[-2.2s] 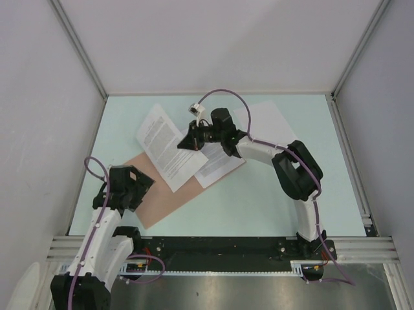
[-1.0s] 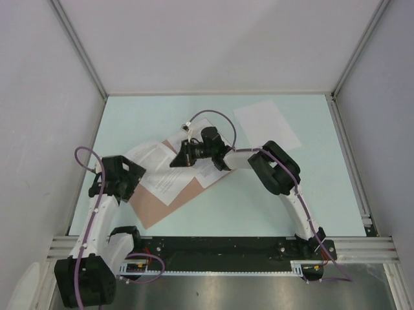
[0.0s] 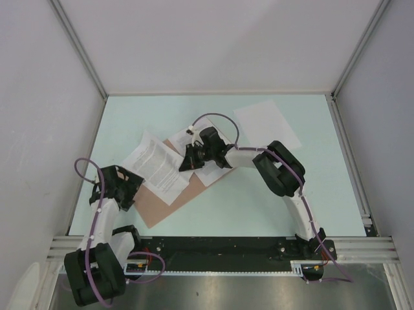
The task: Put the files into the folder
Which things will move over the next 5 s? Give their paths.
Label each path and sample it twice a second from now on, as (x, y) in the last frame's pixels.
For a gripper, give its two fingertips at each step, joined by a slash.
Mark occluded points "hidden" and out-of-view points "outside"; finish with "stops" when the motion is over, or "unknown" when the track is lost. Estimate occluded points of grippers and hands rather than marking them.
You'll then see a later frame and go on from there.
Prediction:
printed paper sheet: (157, 167) (157, 169) (158, 170) (158, 173) (158, 174) (157, 178) (156, 181) (155, 183) stops
robot's left gripper: (133, 200)/(143, 181) (134, 200)/(144, 181) (135, 200)/(145, 181) (135, 199)/(145, 180) (135, 200)/(144, 181) (131, 200)/(141, 181) (131, 200)/(141, 181) (131, 200)/(141, 181) (131, 200)/(140, 181) (148, 164)/(164, 152) (227, 131)/(244, 127)
robot's right gripper: (180, 170)/(180, 170) (175, 164)/(175, 164) (175, 174)/(175, 174) (182, 178)/(183, 177) (183, 178)/(187, 177) (183, 185)/(183, 185) (185, 178)/(190, 177) (183, 184)/(185, 183) (181, 189)/(182, 188) (198, 163)/(211, 160) (283, 124)/(299, 131)

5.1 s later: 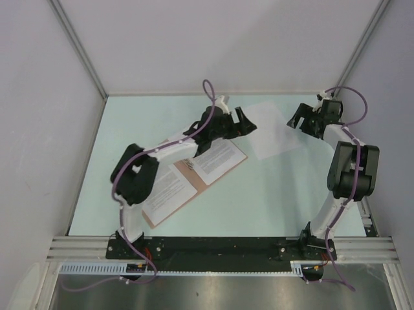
blank white paper sheet: (267, 129) (267, 129) (266, 128) (265, 128) (267, 128) (268, 122) (269, 111) (206, 107) (173, 135) (182, 150) (186, 152)
robot's left gripper: (240, 130)/(256, 127) (260, 138)/(273, 132) (259, 141)/(272, 132) (258, 142)/(271, 132) (258, 142)/(270, 133) (257, 142)/(270, 134) (243, 144)/(258, 137) (167, 156)/(183, 146) (138, 194)/(154, 177) (142, 198)/(156, 181) (142, 197)/(156, 180)
robot's right gripper: (288, 124)/(304, 130) (289, 124)/(304, 130) (278, 128)/(293, 132) (272, 127)/(281, 135) (276, 117)/(281, 125) (280, 122)/(281, 124) (278, 115)/(278, 115) (196, 110)/(196, 110) (190, 129)/(190, 129) (188, 144)/(188, 144) (194, 143)/(194, 143)

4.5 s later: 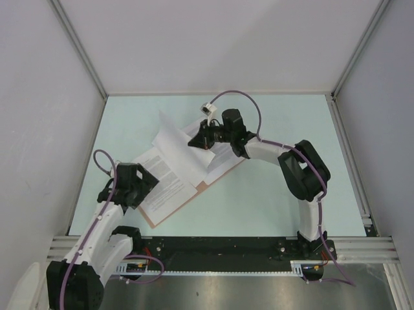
blank white paper sheet: (182, 150) (186, 152) (187, 153) (181, 156) (173, 163) (169, 168) (165, 171) (166, 169) (166, 166) (163, 165) (163, 171)
robot's left gripper: (142, 198)/(156, 181) (142, 197)/(156, 181) (142, 197)/(156, 180) (142, 197)/(156, 180) (140, 197)/(154, 180) (135, 197)/(148, 179) (135, 198)/(147, 180) (131, 198)/(143, 180) (133, 201)/(145, 182) (135, 198)/(146, 180) (136, 198)/(147, 180)
robot's right gripper: (189, 144)/(189, 144) (194, 143)/(194, 143) (200, 144)/(200, 144) (193, 147)/(193, 147) (188, 153)/(188, 153) (187, 166)/(190, 165) (186, 168)/(186, 168) (184, 168)/(189, 168) (191, 167)/(191, 167) (185, 167)/(185, 167) (182, 174)/(182, 174)

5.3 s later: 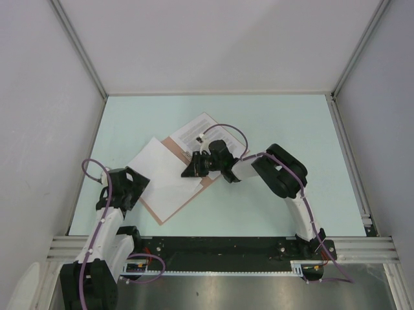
blank white paper sheet: (164, 176) (163, 178) (163, 180) (163, 182) (164, 183) (164, 185) (164, 185) (164, 185) (164, 185) (175, 174) (185, 164)
brown folder: (184, 164) (185, 164) (186, 164) (187, 165) (189, 166) (189, 167) (189, 167) (189, 167) (189, 167) (201, 160) (213, 153)
second printed paper sheet: (208, 145) (209, 146) (210, 146) (213, 148) (214, 149) (214, 150) (214, 150) (214, 150) (214, 150) (227, 147) (241, 143)
robot's left gripper: (136, 198)/(147, 180) (136, 198)/(147, 180) (136, 198)/(147, 180) (136, 198)/(147, 180) (136, 198)/(147, 180) (133, 196)/(146, 179) (131, 183)/(145, 167) (133, 183)/(148, 167) (133, 183)/(148, 167) (142, 183)/(156, 168) (154, 187)/(166, 173)
robot's right gripper: (182, 175)/(184, 174) (187, 174)/(187, 174) (186, 180)/(187, 180) (189, 182)/(189, 182) (192, 183)/(192, 183) (190, 184)/(194, 183) (192, 162)/(197, 158) (194, 168)/(198, 164) (192, 167)/(195, 164) (200, 161)/(200, 161) (225, 151)/(225, 151)

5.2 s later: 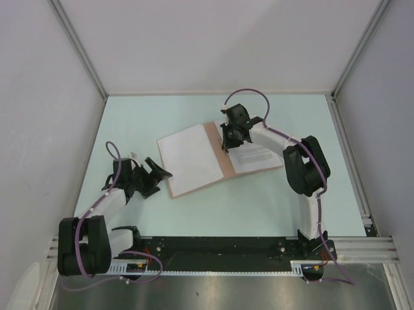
blank white paper sheet: (190, 159) (189, 160) (190, 160) (188, 158) (187, 155) (202, 146) (251, 131) hidden hidden hidden hidden
brown folder: (219, 150) (219, 153) (219, 155) (219, 154) (219, 153) (226, 147) (253, 133) (265, 140) (265, 140) (273, 142) (288, 163)
robot's left gripper: (159, 188)/(171, 175) (168, 186)/(178, 173) (171, 176)/(172, 175) (172, 167)/(172, 167) (172, 168)/(172, 168) (158, 159)/(171, 148) (154, 159)/(169, 149) (155, 160)/(169, 150) (156, 162)/(170, 153) (158, 162)/(172, 153) (163, 163)/(176, 155)
robot's right gripper: (225, 148)/(225, 148) (223, 150)/(223, 150) (215, 153)/(228, 151) (210, 200)/(222, 181) (194, 191)/(205, 175) (208, 168)/(208, 168) (260, 150)/(260, 150) (277, 163)/(277, 163) (280, 162)/(280, 162) (291, 162)/(291, 162) (304, 190)/(304, 190)

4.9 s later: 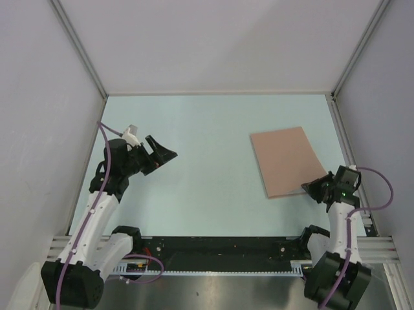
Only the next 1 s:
brown folder: (288, 161) (288, 170) (286, 173)
robot's right gripper: (303, 185)/(303, 185) (302, 195)/(302, 196) (305, 175)/(320, 193)

